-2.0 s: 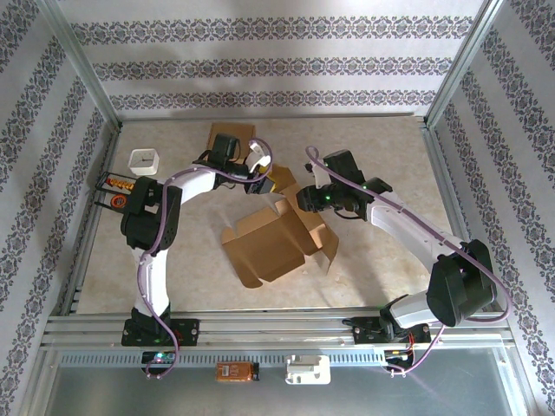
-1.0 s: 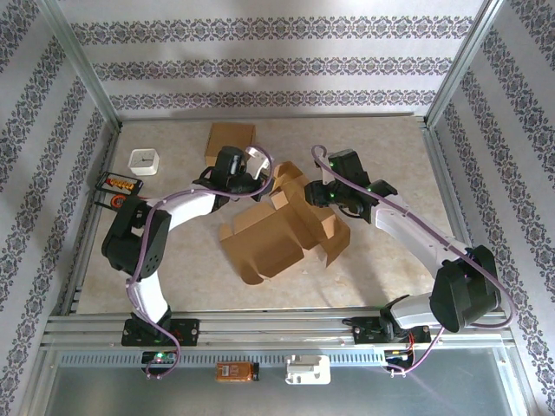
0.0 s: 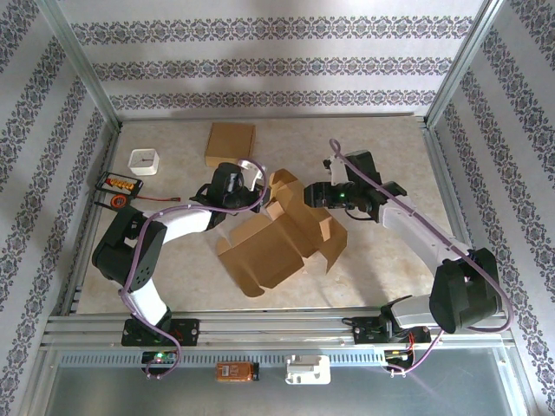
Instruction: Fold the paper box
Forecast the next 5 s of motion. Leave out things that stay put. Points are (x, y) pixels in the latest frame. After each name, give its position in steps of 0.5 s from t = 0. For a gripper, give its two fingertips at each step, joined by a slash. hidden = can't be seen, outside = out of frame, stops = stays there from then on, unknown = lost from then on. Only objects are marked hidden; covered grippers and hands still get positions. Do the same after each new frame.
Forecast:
brown cardboard box: (283, 234) (284, 233) (277, 231) (281, 233) (285, 235) (288, 238) (289, 242) stops
robot's left gripper: (271, 191)/(271, 191) (272, 191)/(272, 191) (273, 190)/(273, 190) (274, 187)/(274, 187) (275, 198)/(275, 198) (277, 213)/(278, 213) (266, 220)/(276, 226) (235, 191)/(249, 203) (266, 193)/(271, 205) (278, 202)/(280, 213) (286, 200)/(290, 210)
robot's right gripper: (305, 196)/(320, 196) (302, 197)/(317, 200) (302, 201)/(313, 203) (309, 197)/(320, 197) (309, 199)/(321, 197) (306, 208)/(318, 203) (301, 217)/(312, 208) stops

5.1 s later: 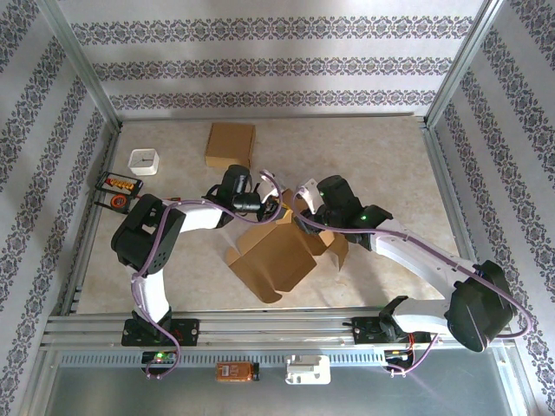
brown cardboard box: (287, 243) (286, 240) (284, 237) (284, 233) (289, 228) (284, 230) (280, 232) stops
robot's left gripper: (287, 201)/(290, 208) (290, 200)/(290, 201) (290, 199)/(290, 200) (288, 194)/(290, 196) (284, 190)/(287, 192) (282, 186)/(287, 188) (257, 196)/(259, 197) (236, 206)/(255, 210) (233, 169)/(255, 164) (251, 187)/(268, 181) (254, 195)/(268, 188)
robot's right gripper: (297, 217)/(309, 207) (298, 215)/(311, 205) (297, 215)/(311, 205) (303, 217)/(321, 207) (311, 204)/(332, 199) (322, 195)/(344, 195) (312, 195)/(337, 196) (305, 196)/(331, 196) (297, 195)/(318, 203) (289, 193)/(311, 203) (287, 191)/(302, 198)

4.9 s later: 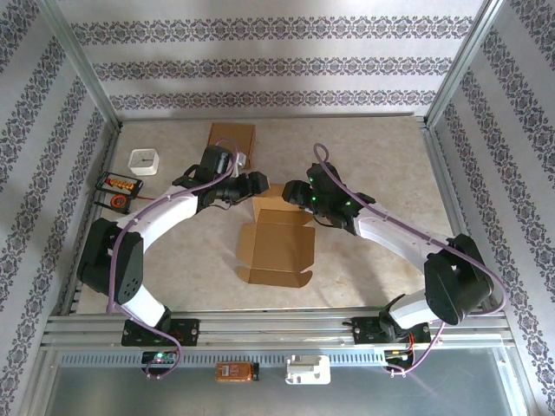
robot's left gripper: (254, 194)/(268, 187) (253, 195)/(268, 188) (253, 195)/(267, 188) (255, 194)/(267, 188) (254, 194)/(266, 188) (251, 192)/(265, 186) (230, 179)/(249, 174) (243, 201)/(263, 205) (287, 245)/(302, 252) (299, 255)/(304, 257) (303, 255)/(308, 256)
robot's right gripper: (287, 192)/(302, 199) (290, 185)/(310, 194) (303, 218)/(321, 226) (295, 215)/(318, 222) (283, 210)/(301, 215) (280, 212)/(299, 216) (301, 217)/(324, 218) (330, 209)/(352, 214) (324, 218)/(336, 219) (322, 217)/(330, 217) (315, 216)/(321, 216)

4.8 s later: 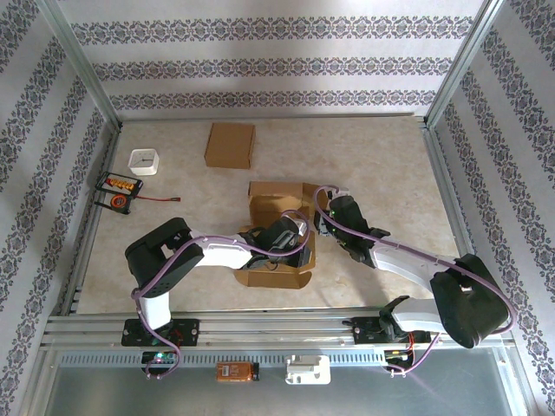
robot's left gripper: (303, 255)/(308, 256) (303, 255)/(308, 256) (302, 254)/(309, 255) (288, 245)/(300, 248) (247, 185)/(267, 183) (233, 189)/(254, 183) (250, 195)/(263, 189) (254, 199)/(266, 193) (247, 199)/(263, 193) stops
robot's right gripper: (318, 215)/(324, 215) (311, 216)/(315, 217) (309, 223)/(313, 224) (309, 225)/(312, 226) (309, 225)/(312, 225) (308, 225)/(311, 226) (303, 225)/(307, 226) (287, 220)/(294, 221) (282, 225)/(296, 223) (328, 205)/(343, 203) (316, 210)/(334, 204)

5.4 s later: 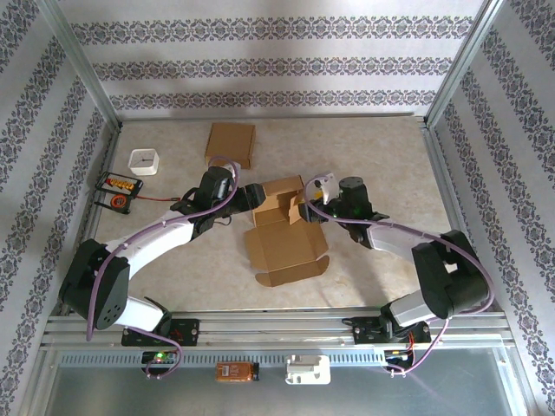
brown cardboard box: (284, 231) (283, 229) (281, 228) (278, 229) (278, 228) (285, 220) (313, 222) (317, 224) (293, 216) stops
robot's left gripper: (247, 197)/(263, 193) (246, 197)/(262, 193) (242, 197)/(262, 191) (246, 199)/(262, 192) (244, 202)/(261, 194) (200, 182)/(222, 176) (192, 183)/(222, 187) (192, 180)/(224, 201) (186, 186)/(217, 210) (197, 189)/(227, 206) (234, 214)/(255, 219)
robot's right gripper: (299, 204)/(314, 196) (286, 197)/(296, 193) (288, 193)/(290, 193) (286, 199)/(293, 197) (285, 192)/(287, 191) (280, 177)/(280, 176) (285, 202)/(284, 199) (288, 226)/(285, 221) (274, 244)/(269, 238) (274, 229)/(279, 208) (317, 232)/(334, 236)

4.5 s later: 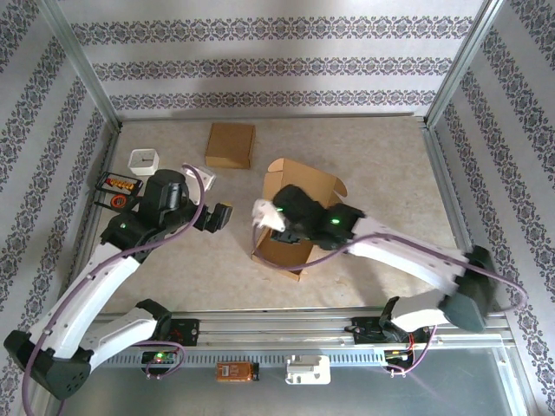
brown cardboard box: (297, 218) (297, 218) (294, 216) (283, 210) (271, 204) (267, 202) (267, 202) (267, 202) (267, 201) (268, 189) (269, 178)
robot's left gripper: (197, 189)/(227, 206) (235, 214)/(255, 220) (256, 229)/(273, 236) (258, 237)/(261, 238) (244, 233)/(249, 233) (238, 214)/(259, 216) (219, 166)/(242, 172) (229, 170)/(245, 176) (234, 173)/(240, 175) (236, 168)/(237, 168) (237, 156)/(239, 156)
robot's right gripper: (275, 228)/(280, 207) (317, 233)/(335, 237) (305, 246)/(322, 255) (302, 244)/(310, 247) (288, 224)/(296, 226) (285, 204)/(305, 206) (289, 178)/(315, 170) (289, 173)/(300, 170) (292, 178)/(300, 175) (294, 167)/(297, 166) (293, 151)/(297, 151)

